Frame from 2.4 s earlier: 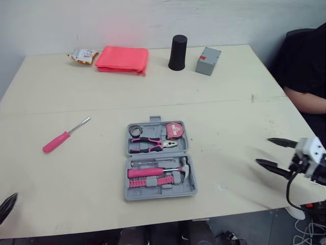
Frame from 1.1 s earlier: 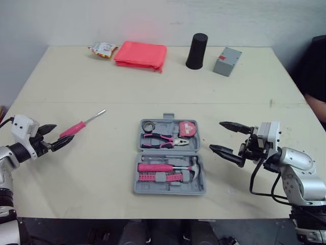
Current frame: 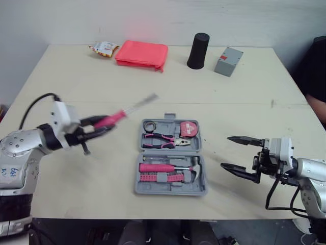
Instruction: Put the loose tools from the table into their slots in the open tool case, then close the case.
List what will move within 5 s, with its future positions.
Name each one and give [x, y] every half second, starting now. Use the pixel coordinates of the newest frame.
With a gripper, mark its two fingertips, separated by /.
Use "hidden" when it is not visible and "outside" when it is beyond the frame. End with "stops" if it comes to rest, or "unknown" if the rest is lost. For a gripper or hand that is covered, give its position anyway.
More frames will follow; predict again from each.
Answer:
pink-handled screwdriver: [121, 114] [152, 153] [172, 179] [173, 184] [172, 184] [172, 184] [172, 184] [172, 185] [169, 186] stops
left gripper: [110, 116]/[116, 126] [139, 153]/[143, 161] [159, 176]/[161, 185] [162, 177]/[163, 190] [166, 172]/[167, 186] [172, 171]/[174, 179] [173, 180]/[172, 183] [173, 178]/[173, 181] [158, 163]/[159, 166] [144, 149]/[145, 151] [132, 148]/[132, 150]
right gripper: [227, 138]/[220, 164] [225, 149]/[222, 177] [223, 155]/[222, 183] [222, 153]/[219, 181] [221, 152]/[219, 180] [222, 153]/[219, 181] [223, 155]/[220, 182] [223, 155]/[219, 181] [221, 148]/[216, 171] [219, 142]/[213, 161] [203, 155]/[203, 157]

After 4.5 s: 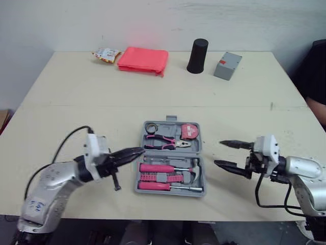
pink-handled screwdriver: [167, 187] [168, 187] [163, 184] [161, 184] [161, 183] [161, 183] [161, 182] [157, 181] [154, 170] [153, 165] hidden
grey plastic tool case: [171, 159] [171, 158] [165, 156] [162, 155] [162, 154] [162, 153] [161, 153] [158, 151] [155, 139] [154, 147] [157, 151]
left gripper: [144, 149]/[145, 151] [132, 148]/[132, 150] [137, 149]/[137, 151] [119, 149]/[122, 152] [123, 142]/[125, 144] [132, 135]/[132, 137] [134, 136]/[134, 138] [134, 134]/[134, 136] [126, 123]/[129, 125] [114, 133]/[120, 140] [88, 135]/[95, 140]
right gripper: [219, 142]/[213, 161] [203, 155]/[203, 157] [192, 150]/[192, 152] [194, 146]/[194, 150] [189, 140]/[189, 144] [184, 135]/[184, 137] [184, 134]/[184, 136] [181, 133]/[182, 135] [181, 123]/[181, 125] [187, 128]/[185, 135] [207, 139]/[202, 147]

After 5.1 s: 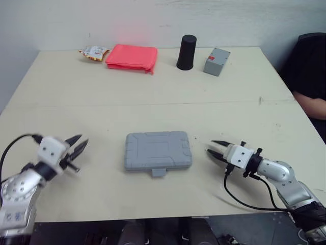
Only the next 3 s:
left gripper: [82, 135]/[89, 139] [128, 124]/[128, 126] [124, 131]/[124, 133] [120, 138]/[120, 140] [165, 142]/[165, 144] [172, 143]/[173, 145] [168, 145]/[168, 148]
right gripper: [211, 141]/[206, 150] [189, 172]/[190, 174] [191, 153]/[192, 155] [194, 135]/[194, 137] [184, 152]/[184, 154] [176, 156]/[176, 158] [171, 155]/[171, 158]

